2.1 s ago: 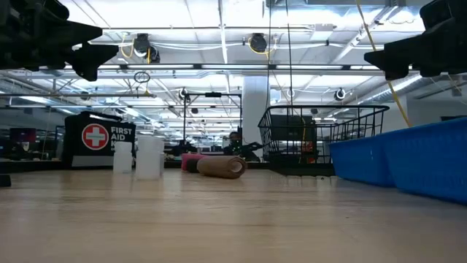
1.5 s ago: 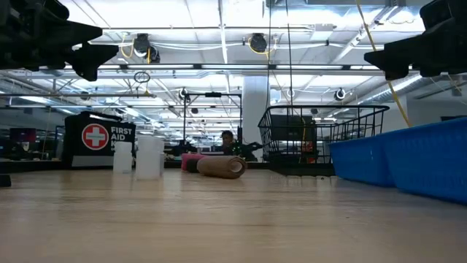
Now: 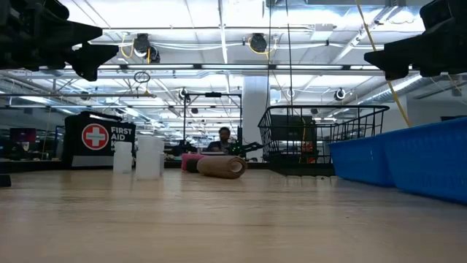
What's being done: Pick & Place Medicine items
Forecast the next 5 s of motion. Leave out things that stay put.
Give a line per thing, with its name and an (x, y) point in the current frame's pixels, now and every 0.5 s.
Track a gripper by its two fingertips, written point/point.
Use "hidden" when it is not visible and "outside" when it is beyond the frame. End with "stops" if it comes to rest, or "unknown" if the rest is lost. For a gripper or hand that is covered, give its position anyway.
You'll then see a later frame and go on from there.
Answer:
robot's left gripper: (119, 48)/(101, 31) (119, 48)/(101, 31) (119, 48)/(101, 31) (119, 48)/(101, 31) (117, 25)/(98, 5) (129, 83)/(126, 70) (104, 149)/(110, 144) (106, 155)/(115, 155) (114, 157)/(124, 159) (116, 164)/(129, 166) (121, 164)/(132, 166)

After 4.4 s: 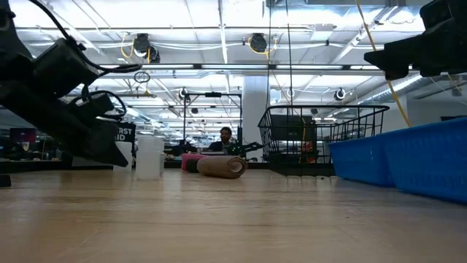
small white pill bottle: (123, 157) (123, 157) (124, 157) (125, 157) (150, 114) (181, 59) (235, 72) (276, 86) (276, 94) (274, 102) (271, 106)
robot's left gripper: (117, 162)/(129, 164) (119, 165)/(130, 168) (121, 170)/(133, 171) (127, 173)/(134, 174) (148, 136)/(154, 133) (199, 72)/(202, 67) (254, 83)/(256, 78) (293, 104)/(299, 99) (289, 111)/(295, 108) (286, 117)/(291, 115) (284, 122)/(288, 120)
robot's right gripper: (379, 55)/(363, 62) (379, 55)/(363, 62) (379, 55)/(363, 62) (379, 55)/(363, 62) (379, 55)/(363, 62) (379, 55)/(363, 62) (379, 55)/(363, 62) (380, 14)/(364, 34) (345, 30)/(342, 48) (289, 36)/(286, 47) (264, 98)/(261, 103)

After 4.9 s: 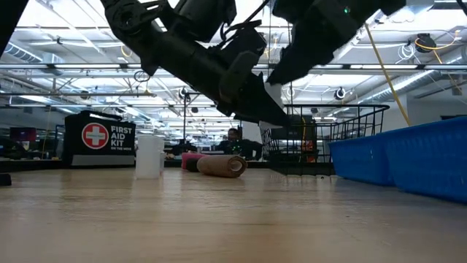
small white pill bottle: (271, 106) (271, 107) (306, 115) (341, 124) (377, 133) hidden hidden hidden hidden hidden hidden
black wire basket: (321, 140) (321, 140) (321, 140) (321, 140) (321, 140) (319, 131) (316, 121) (314, 111) (319, 115) (323, 131) (316, 140)
blue plastic basket: (379, 160) (379, 160) (379, 160) (379, 160) (379, 160) (383, 160) (386, 160) (390, 161) stops
robot's left gripper: (283, 122)/(288, 120) (283, 123)/(288, 121) (285, 114)/(291, 111) (269, 76)/(279, 60) (260, 89)/(270, 75) (259, 89)/(270, 76) (259, 88)/(269, 76) (218, 73)/(227, 63) (204, 94)/(215, 86) stops
robot's right gripper: (265, 90)/(262, 96) (264, 103)/(262, 106) (270, 100)/(267, 101) (329, 66)/(323, 72) (369, 131)/(366, 132) (373, 155)/(372, 154) (377, 157)/(373, 154) (359, 77)/(351, 96) (350, 101)/(347, 106) (360, 132)/(358, 135) (371, 133)/(365, 141)

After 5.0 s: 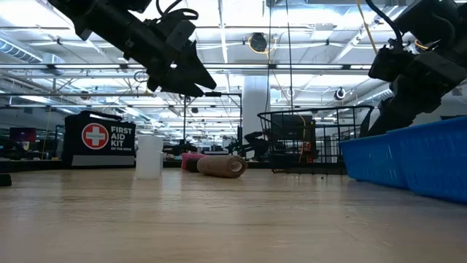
robot's right gripper: (371, 133)/(365, 141) (383, 107)/(371, 118) (355, 96)/(351, 99) (345, 104)/(341, 101) (348, 122)/(344, 118) (356, 121)/(355, 121) (361, 120)/(360, 119) (372, 124)/(371, 124) (370, 120)/(369, 120) (378, 123)/(377, 122) (371, 121)/(365, 117)

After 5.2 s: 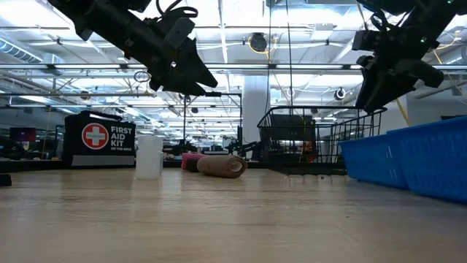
large white pill bottle: (148, 158) (148, 158) (148, 158) (148, 158) (148, 158) (155, 157) (155, 157) (163, 156) (223, 102) (230, 112) (234, 123)
robot's left gripper: (207, 92)/(217, 83) (205, 85)/(213, 76) (165, 103)/(175, 96) (109, 136)/(114, 133) (119, 178)/(129, 184) (146, 170)/(154, 174) (157, 169)/(166, 171) (169, 170)/(175, 168) (229, 116)/(233, 113) (233, 126)/(238, 125) (239, 136)/(242, 135)
robot's right gripper: (363, 117)/(356, 112) (354, 106)/(350, 103) (331, 44)/(327, 51) outside/(330, 0) outside/(321, 5) (328, 8)/(316, 19) (328, 13)/(316, 24) (326, 14)/(315, 28) (294, 49)/(289, 60) (247, 80)/(245, 86) (234, 103)/(231, 109)

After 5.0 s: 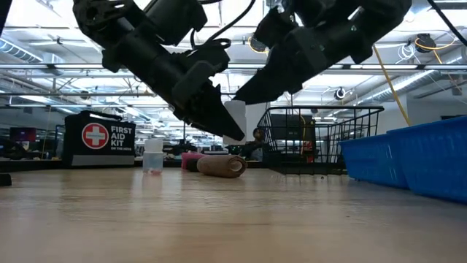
large white pill bottle: (234, 123) (235, 121) (252, 110) (332, 97) (385, 134) (380, 151) hidden hidden hidden hidden hidden
robot's left gripper: (239, 136)/(242, 135) (240, 135)/(242, 134) (236, 120)/(238, 115) (230, 108)/(234, 102) (238, 98)/(242, 90) (241, 91)/(247, 81) (241, 91)/(246, 82) (212, 75)/(218, 67) (173, 100)/(179, 88) (135, 121)/(140, 117) (137, 160)/(143, 159)
robot's right gripper: (234, 103)/(231, 109) (229, 110)/(228, 115) (240, 98)/(239, 101) (336, 84)/(330, 89) (377, 127)/(367, 129) (372, 148)/(364, 146) (368, 143)/(359, 142) (351, 70)/(342, 77) (342, 43)/(334, 47) (330, 60)/(326, 61) (324, 72)/(321, 73)

